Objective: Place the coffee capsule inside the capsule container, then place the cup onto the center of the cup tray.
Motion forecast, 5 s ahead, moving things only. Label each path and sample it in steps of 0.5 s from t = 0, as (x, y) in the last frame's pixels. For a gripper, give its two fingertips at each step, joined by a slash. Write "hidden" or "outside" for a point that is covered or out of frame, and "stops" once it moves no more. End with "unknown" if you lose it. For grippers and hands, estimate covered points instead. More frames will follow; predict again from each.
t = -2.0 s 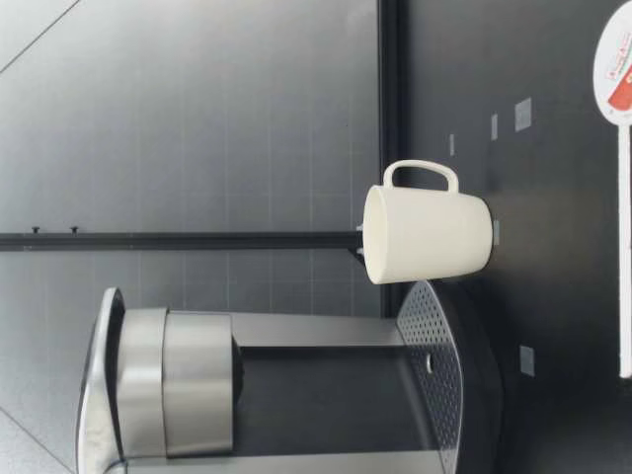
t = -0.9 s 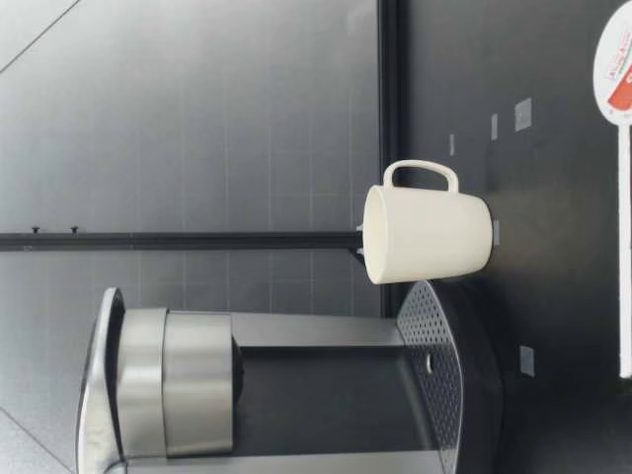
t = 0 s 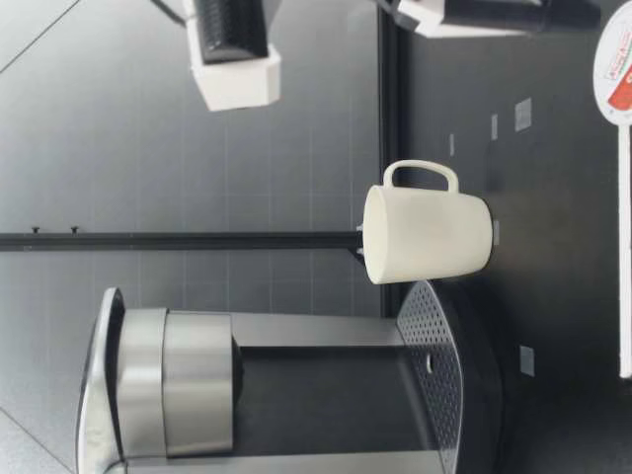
white coffee capsule: (615, 63) (615, 63) (615, 63) (615, 63) (572, 62) (470, 55) (406, 48) (383, 35) (368, 28) (364, 31) (357, 36)
silver coffee machine lid: (120, 385) (120, 385) (120, 385) (120, 385) (120, 385) (120, 385) (120, 385) (120, 385) (118, 385) (107, 386) (87, 389)
left gripper: outside outside outside outside outside (65, 417)/(59, 414) (119, 365)/(113, 362) (140, 356)/(132, 354) (145, 348)/(137, 348) (109, 351)/(101, 351) (47, 366)/(41, 366)
right gripper: (630, 0)/(597, 18) (630, 10)/(602, 56) (630, 24)/(605, 73) (630, 39)/(607, 86) (575, 44)/(552, 78) (450, 47)/(432, 60) (379, 41)/(366, 46) (355, 22)/(343, 27) (340, 11)/(329, 16) (337, 13)/(325, 18) (330, 15)/(317, 21)

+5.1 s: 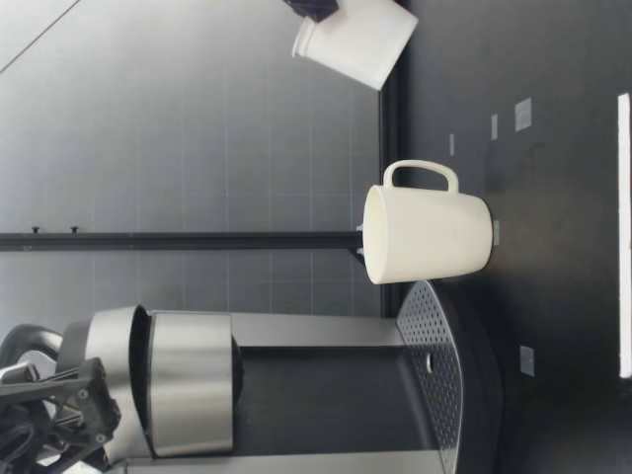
white coffee capsule: (355, 37) (350, 39) (340, 45) (151, 142) (47, 220) (72, 267) (97, 315) (116, 335) (135, 344) (139, 350) (140, 356)
silver coffee machine lid: (83, 389) (63, 394) (47, 400) (47, 400) (47, 400) (47, 400) (47, 400) (47, 400) (47, 400) (51, 399) (55, 397)
right gripper: (329, 16)/(316, 22) (322, 19)/(310, 25) (312, 24)/(301, 30) (124, 130)/(133, 115) (25, 216)/(44, 189) (58, 270)/(74, 245) (90, 324)/(105, 300) (83, 326)/(95, 301) (34, 284)/(45, 260) (14, 215)/(19, 195) (0, 138)/(0, 124)

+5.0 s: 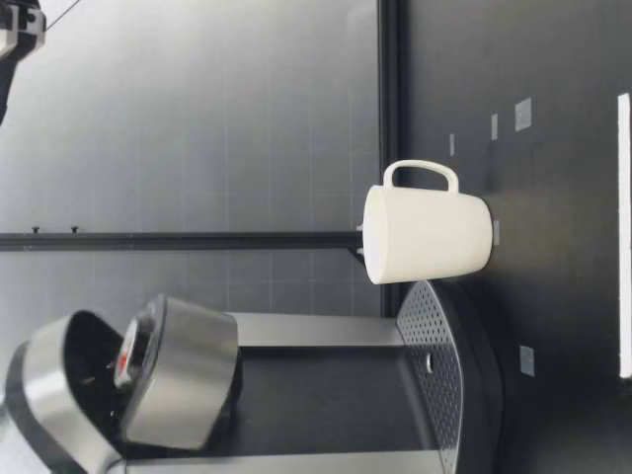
cream mug: (426, 229) (426, 229) (426, 229) (426, 229) (426, 229) (426, 229) (426, 229) (426, 229) (425, 230) (403, 241) (352, 265)
silver coffee machine lid: (55, 397) (86, 389) (110, 386) (118, 385) stops
left gripper: outside (38, 398)/(34, 396) (47, 374)/(42, 372) outside outside outside outside outside outside outside outside
right gripper: (0, 138)/(0, 124) (0, 127)/(0, 115) (0, 113)/(0, 105) (66, 118)/(67, 112) (175, 130)/(179, 126) (322, 150)/(324, 147) (376, 170)/(374, 172) (407, 175)/(403, 178) (417, 180)/(414, 180) (394, 194)/(392, 192) (345, 216)/(343, 214)

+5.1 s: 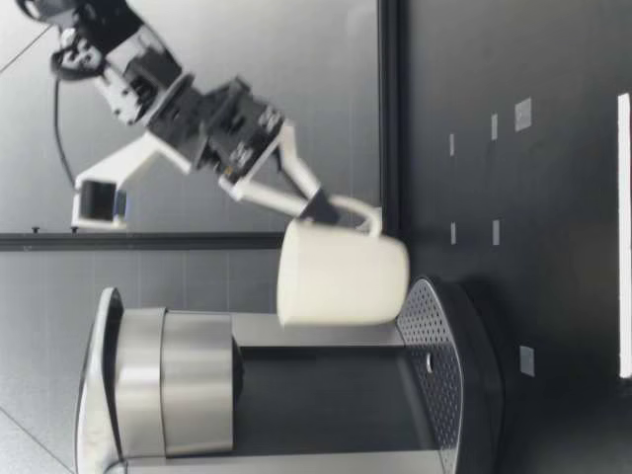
cream mug: (342, 270) (354, 316) (377, 332) (377, 343) (379, 348) stops
left gripper: outside outside outside outside outside outside (4, 433)/(1, 430) (31, 407)/(27, 404) (64, 375)/(60, 371) (73, 379)/(69, 376) (78, 380)/(74, 377)
right gripper: (335, 220)/(333, 218) (348, 270)/(347, 267) (372, 287)/(375, 286) (372, 299)/(373, 295) (373, 302)/(376, 294) (360, 276)/(364, 272) (300, 221)/(304, 215) (238, 180)/(243, 173) (178, 144)/(186, 137) stops

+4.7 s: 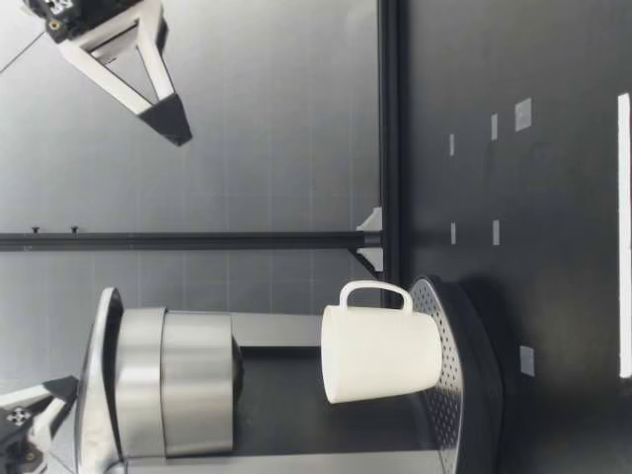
left gripper: (77, 381)/(73, 378) (78, 379)/(75, 376) (75, 376)/(72, 373) (55, 373)/(52, 369) (65, 362)/(61, 357) (83, 352)/(79, 348) (83, 352)/(79, 348) (55, 344)/(51, 339) (1, 339)/(0, 336) outside outside
right gripper: (182, 144)/(189, 138) (182, 145)/(189, 139) (182, 145)/(189, 139) (181, 146)/(189, 140) (183, 146)/(191, 140) (189, 144)/(197, 138) (196, 140)/(203, 134) (186, 136)/(194, 130) (146, 141)/(155, 136) (83, 132)/(96, 127) (53, 125)/(70, 120)

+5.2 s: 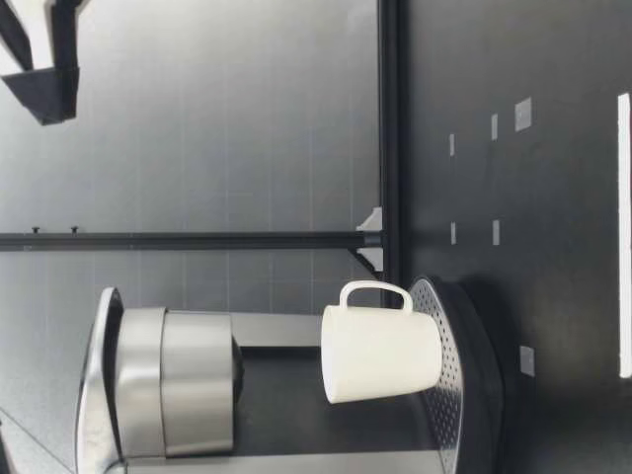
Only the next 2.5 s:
right gripper: (49, 123)/(68, 118) (46, 121)/(65, 117) (53, 118)/(72, 113) (54, 108)/(73, 104) (50, 95)/(69, 91) (46, 84)/(66, 80)

